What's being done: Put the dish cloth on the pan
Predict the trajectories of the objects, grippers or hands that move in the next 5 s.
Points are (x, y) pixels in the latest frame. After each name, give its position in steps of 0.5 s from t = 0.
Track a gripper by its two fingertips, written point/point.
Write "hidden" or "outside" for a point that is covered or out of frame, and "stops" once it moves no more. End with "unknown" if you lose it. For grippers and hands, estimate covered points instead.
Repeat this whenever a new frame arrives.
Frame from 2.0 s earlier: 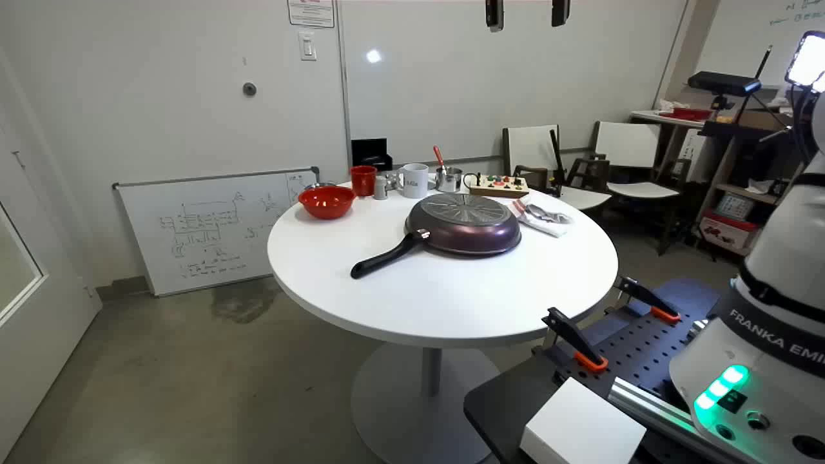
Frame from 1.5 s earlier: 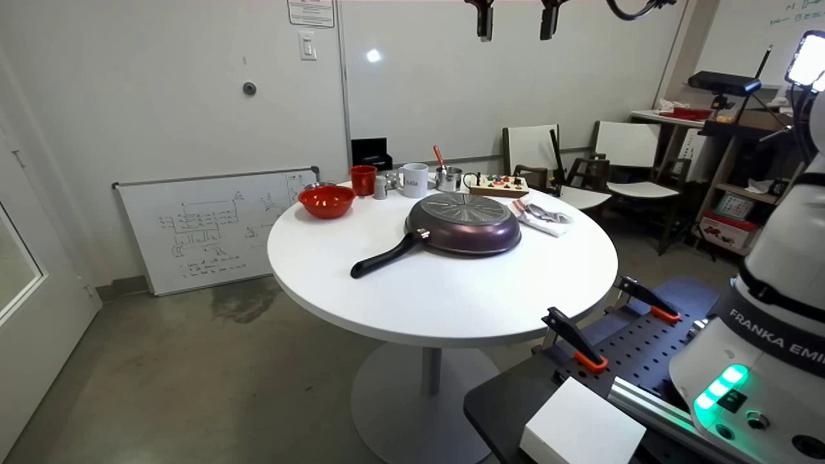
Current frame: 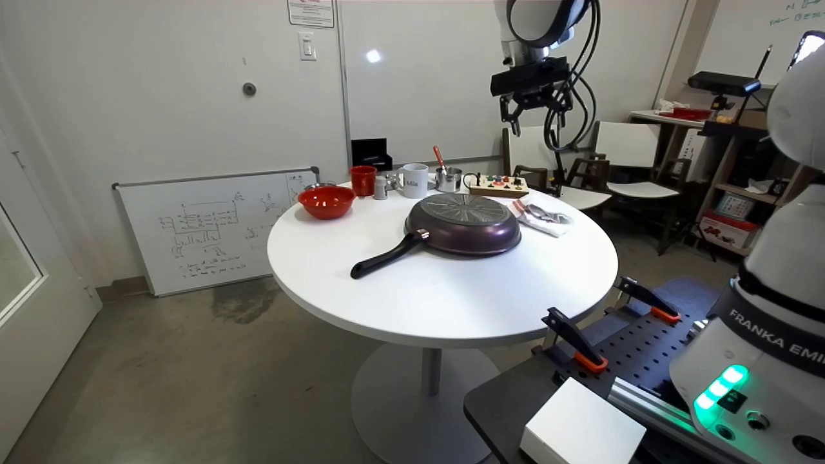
gripper: (558, 128)/(519, 134) (558, 127)/(519, 134) (558, 129)/(519, 135) (559, 147)/(525, 148) (536, 157)/(513, 149) (522, 170)/(509, 157) (529, 182)/(519, 170) (530, 185)/(524, 176) (532, 188)/(526, 180) (528, 195)/(520, 188) (533, 206)/(524, 199)

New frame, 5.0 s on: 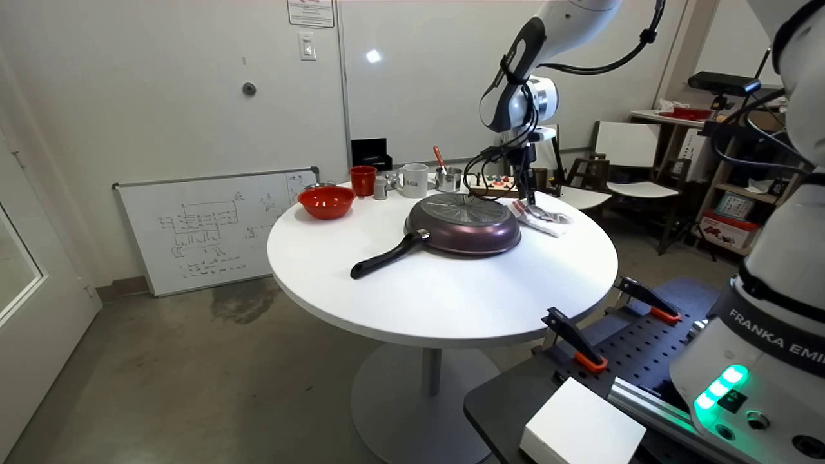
white dish cloth with red stripes: (541, 217) (541, 217) (539, 211) (537, 205) (534, 197) (508, 175) (483, 171) (480, 177) (474, 185) (466, 194) (462, 202)
gripper: (533, 206)/(524, 199) (535, 216)/(527, 209) (533, 217)/(530, 214) (532, 204)/(531, 204) (526, 172)/(526, 171) (498, 153)/(497, 152) (473, 151)/(472, 151) (468, 157)/(466, 157) (465, 162)/(463, 162) (450, 174)/(448, 173) (443, 183)/(441, 183)

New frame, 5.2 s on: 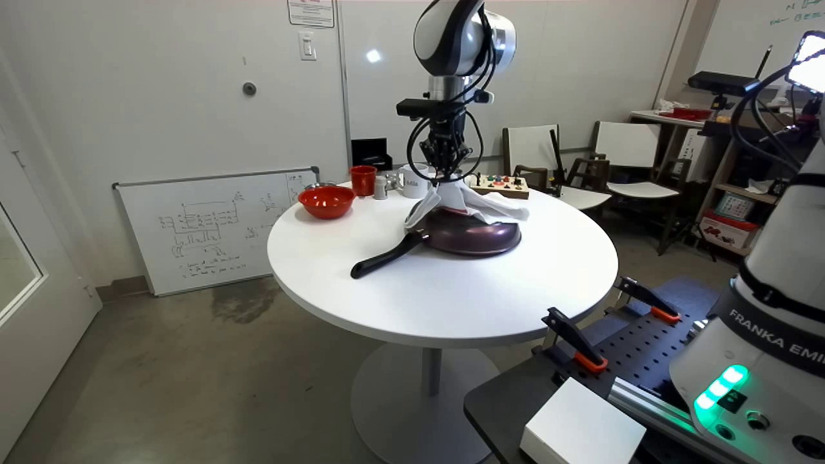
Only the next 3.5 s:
gripper: (443, 187)/(441, 187) (450, 194)/(433, 190) (453, 188)/(422, 180) (465, 181)/(430, 177) (482, 178)/(447, 180) (485, 163)/(453, 162) (494, 148)/(469, 146) (498, 137)/(474, 140)

